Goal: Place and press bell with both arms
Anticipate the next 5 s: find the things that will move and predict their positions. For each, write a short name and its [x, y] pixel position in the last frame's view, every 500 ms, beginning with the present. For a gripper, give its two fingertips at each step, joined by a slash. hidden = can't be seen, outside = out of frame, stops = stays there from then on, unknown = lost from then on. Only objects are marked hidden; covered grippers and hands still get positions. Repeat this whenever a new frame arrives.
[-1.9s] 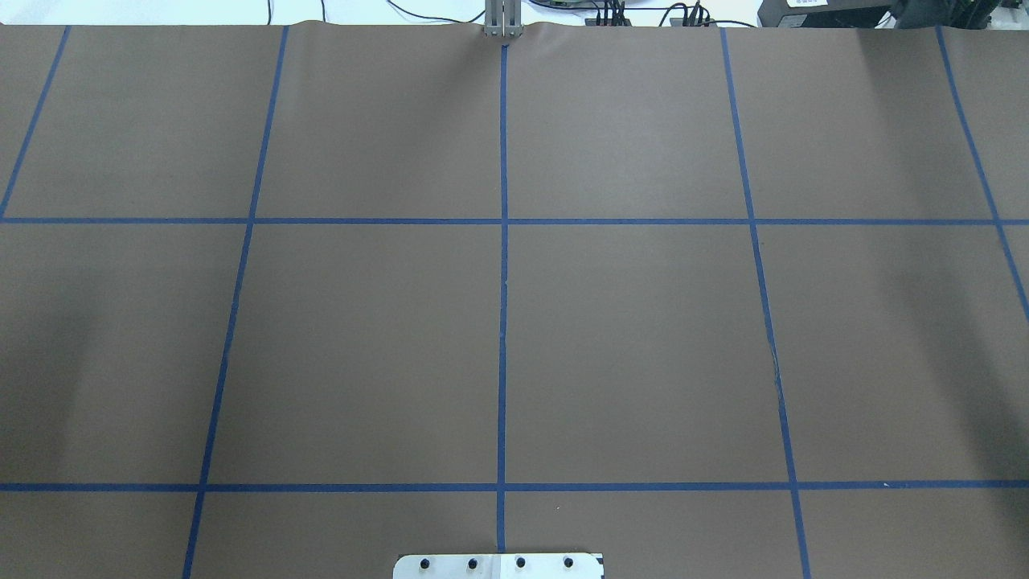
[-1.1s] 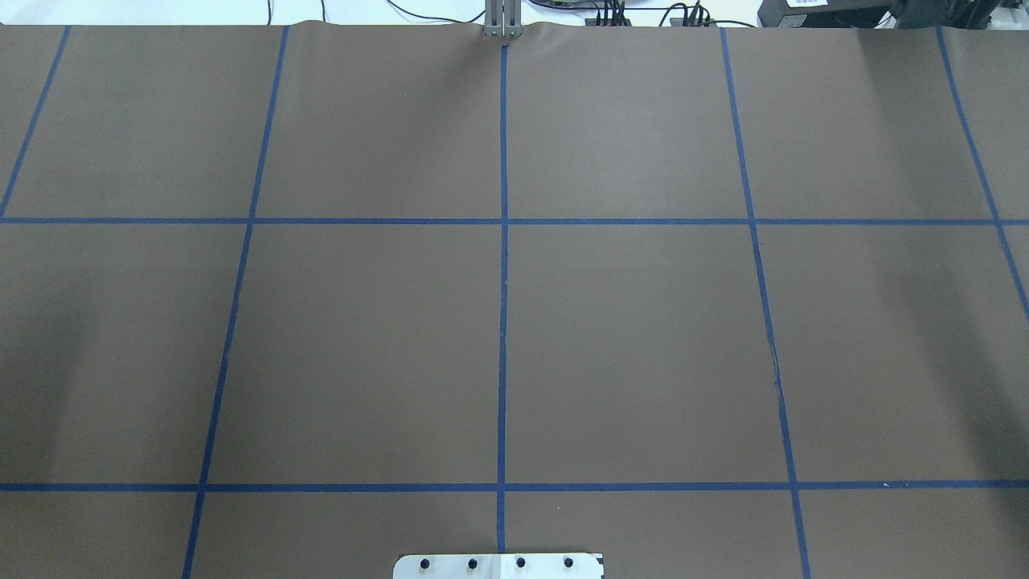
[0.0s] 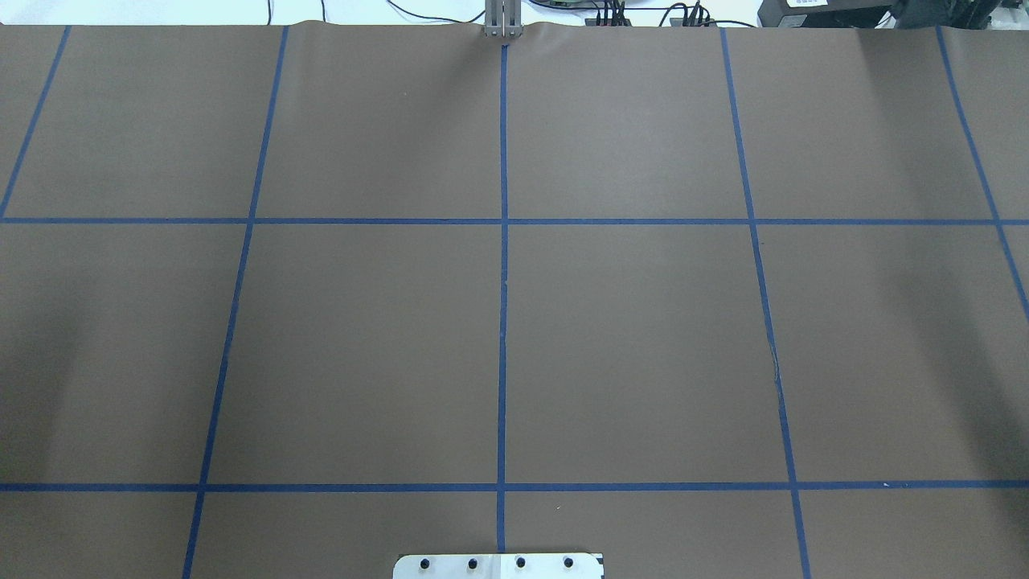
light blue bell with cream button: hidden hidden hidden hidden [127, 351] [274, 322] [441, 308] [508, 299] stops
robot's left gripper: outside outside outside outside [29, 385]/[74, 390] [260, 319]/[307, 318] [433, 306]/[479, 303] [488, 300]/[529, 297] [488, 295]/[528, 293] [484, 292]/[525, 289] [476, 269]/[535, 264]
robot's right gripper: outside outside outside outside outside outside outside outside outside outside [1010, 238]/outside

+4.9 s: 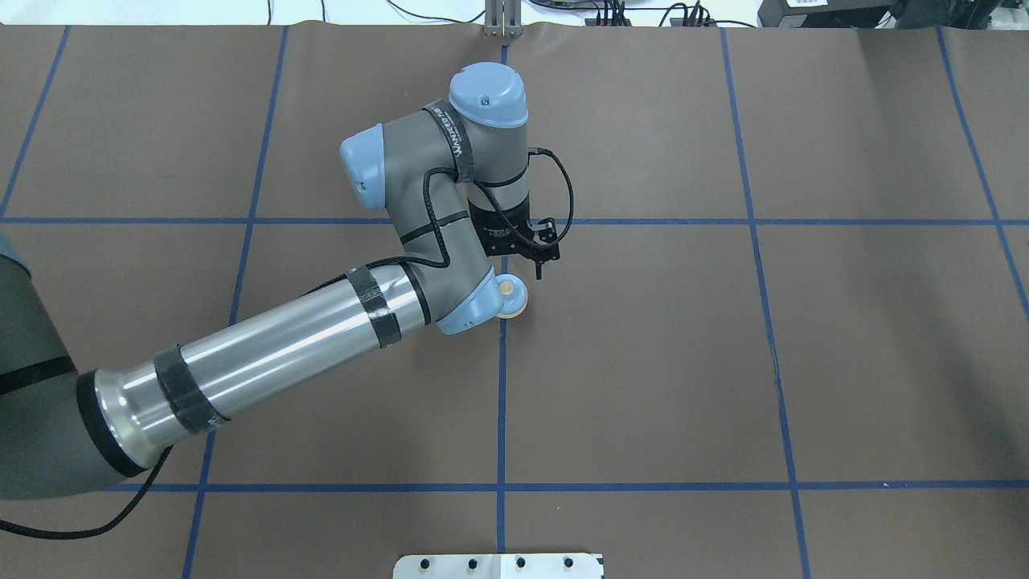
robot's left gripper: [479, 277]/[532, 273] [431, 229]/[492, 220] [278, 242]/[339, 241] [190, 258]/[249, 264] [185, 259]/[244, 265] [185, 259]/[244, 266] [185, 259]/[245, 265] [184, 259]/[244, 265] [185, 259]/[244, 265] [186, 258]/[246, 264] [152, 258]/[212, 266]
robot's right gripper: [1027, 248]/outside [849, 187]/[910, 185] [650, 222]/[684, 226] [536, 246]/[536, 246] [511, 263]/[511, 263] [510, 275]/[510, 275] [509, 277]/[509, 277] [510, 282]/[510, 282] [507, 289]/[507, 289] [558, 260]/[558, 260] [712, 241]/[712, 241]

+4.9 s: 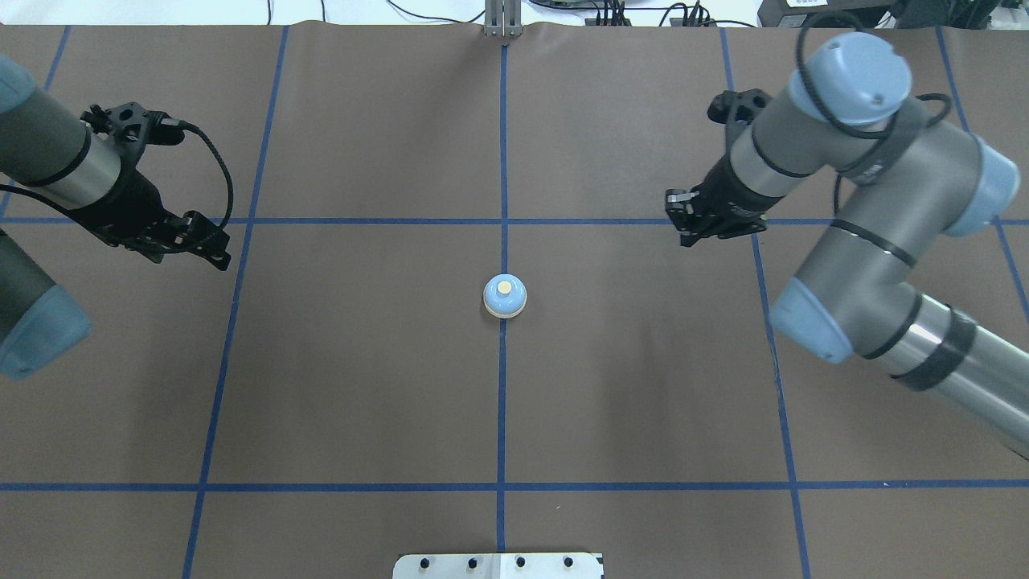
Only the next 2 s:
robot's left gripper: [163, 258]/[223, 265] [38, 261]/[98, 276] outside outside outside
robot's right gripper: [683, 243]/[683, 243] [866, 248]/[887, 247] outside outside outside

